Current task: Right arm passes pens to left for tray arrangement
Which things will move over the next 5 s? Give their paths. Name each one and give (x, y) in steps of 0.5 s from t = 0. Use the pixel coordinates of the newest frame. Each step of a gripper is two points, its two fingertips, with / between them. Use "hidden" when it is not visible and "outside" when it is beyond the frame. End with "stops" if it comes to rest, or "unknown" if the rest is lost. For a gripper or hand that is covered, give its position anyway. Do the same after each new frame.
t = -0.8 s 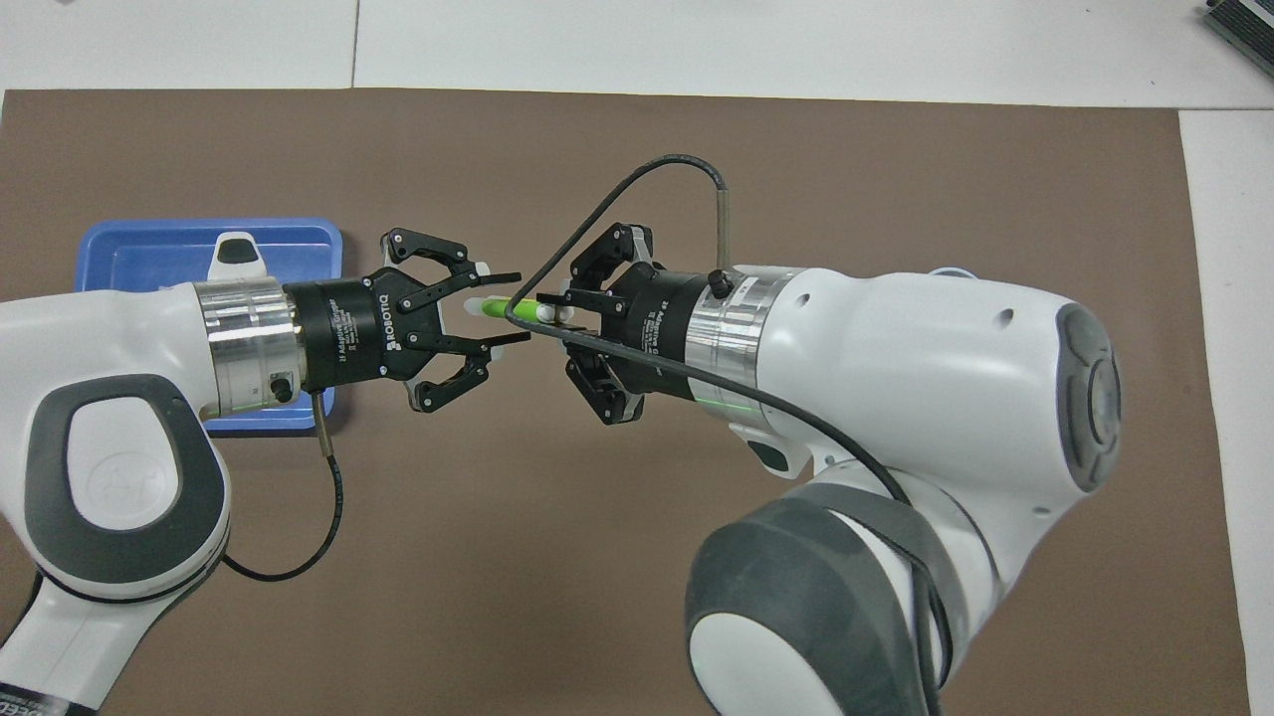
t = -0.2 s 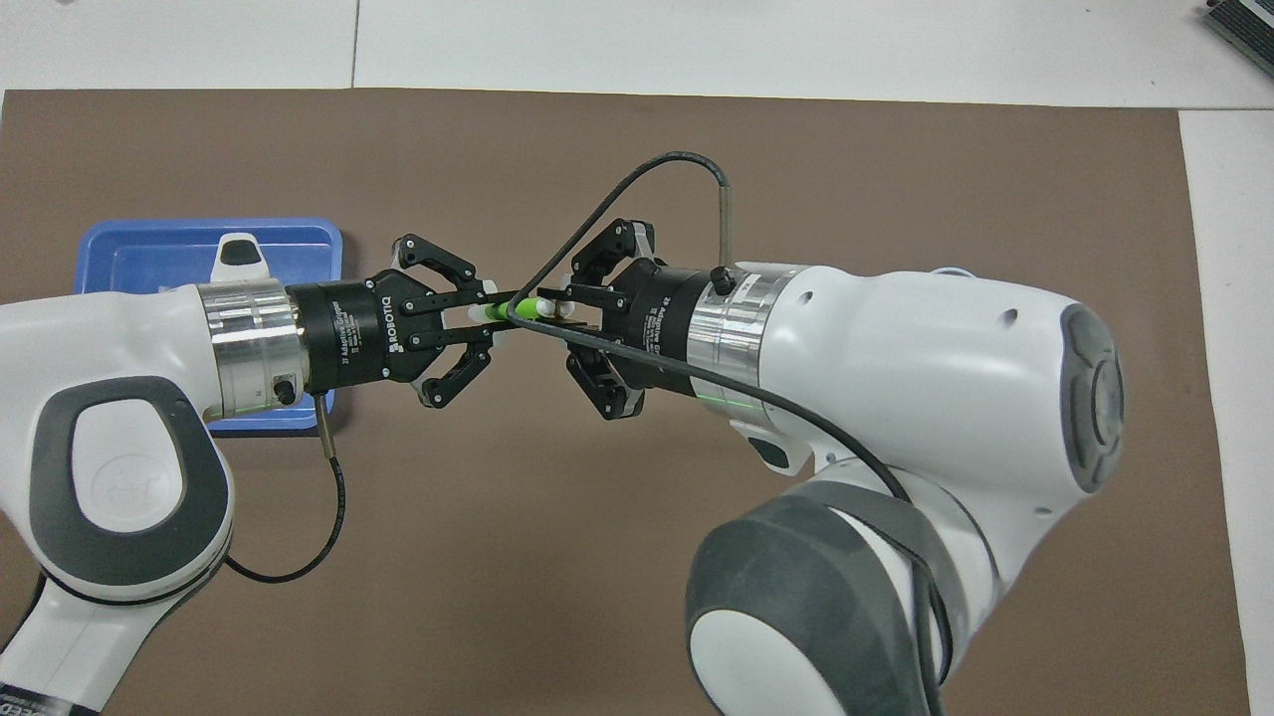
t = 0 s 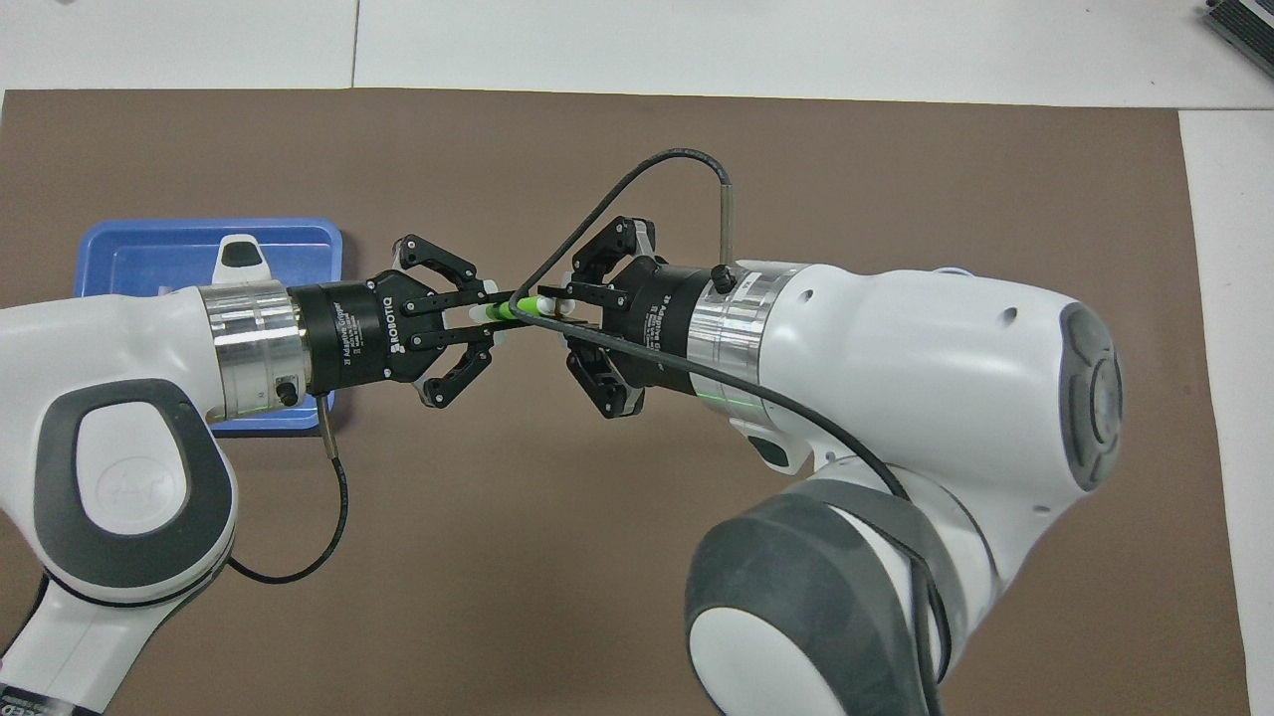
green pen: (523, 306) (523, 306) (502, 302) (467, 309) (395, 334) (300, 352) (251, 331) (248, 314) (247, 318) (239, 322) (217, 322)
yellow pen: hidden hidden hidden (466, 308) (411, 330) (312, 350) (265, 332) (261, 316) (259, 320) (265, 323) (270, 324)
robot's left gripper: (520, 292)/(524, 313) (520, 292)/(523, 313) (501, 285)/(505, 305) (483, 290)/(486, 310) (395, 312)/(392, 328) (313, 340)/(305, 348) (263, 320)/(252, 324) (262, 301)/(250, 303) (261, 308)/(250, 310) (272, 305)/(228, 312) (253, 283)/(196, 293)
robot's right gripper: (546, 317)/(547, 294) (546, 317)/(547, 294) (545, 337)/(546, 277) (556, 360)/(556, 255) (626, 378)/(592, 277) (792, 362)/(720, 297) (904, 361)/(815, 323) (1023, 382)/(919, 359) (1104, 392)/(994, 381) stops

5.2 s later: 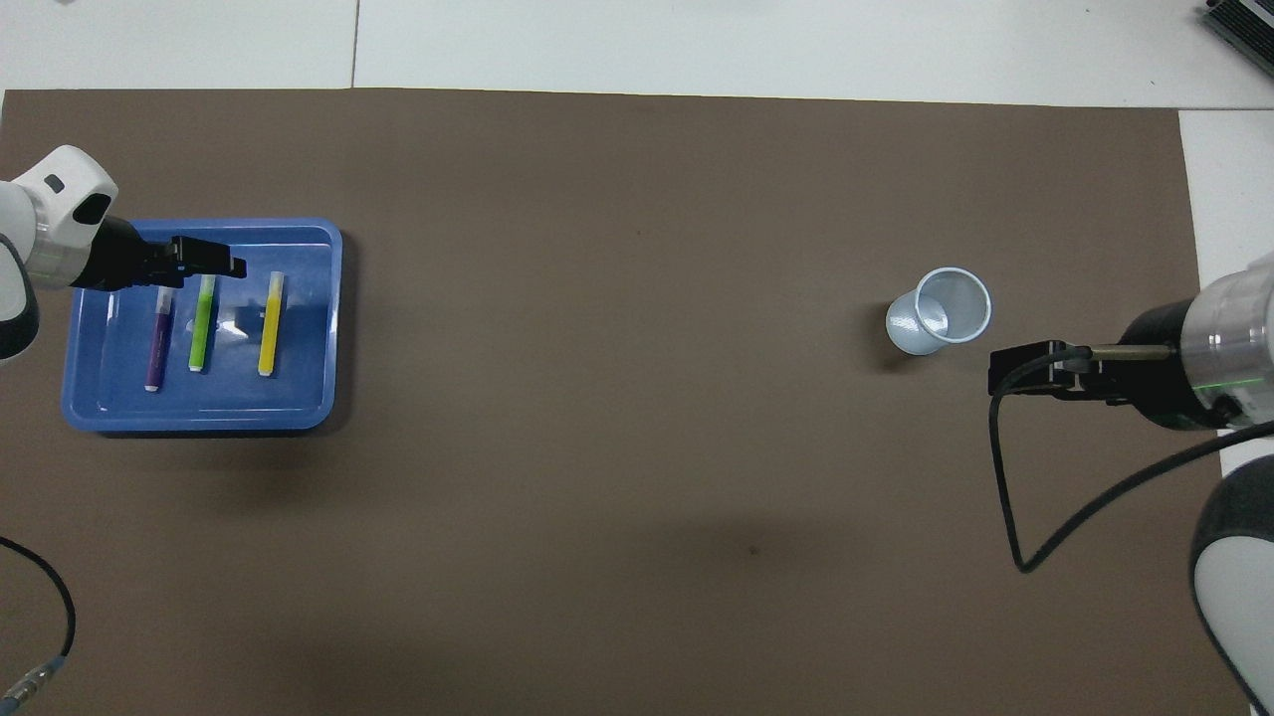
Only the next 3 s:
robot's left gripper: (238, 268)/(179, 278) (180, 251)/(98, 250) (134, 266)/(27, 257) (107, 307)/outside (129, 334)/(13, 326) stops
robot's right gripper: (1107, 392)/(996, 383) (1119, 390)/(1009, 379) (1121, 390)/(1011, 379) (1135, 386)/(1026, 376) (1143, 369)/(1035, 371) (1172, 365)/(1061, 369) (1164, 370)/(1055, 375)

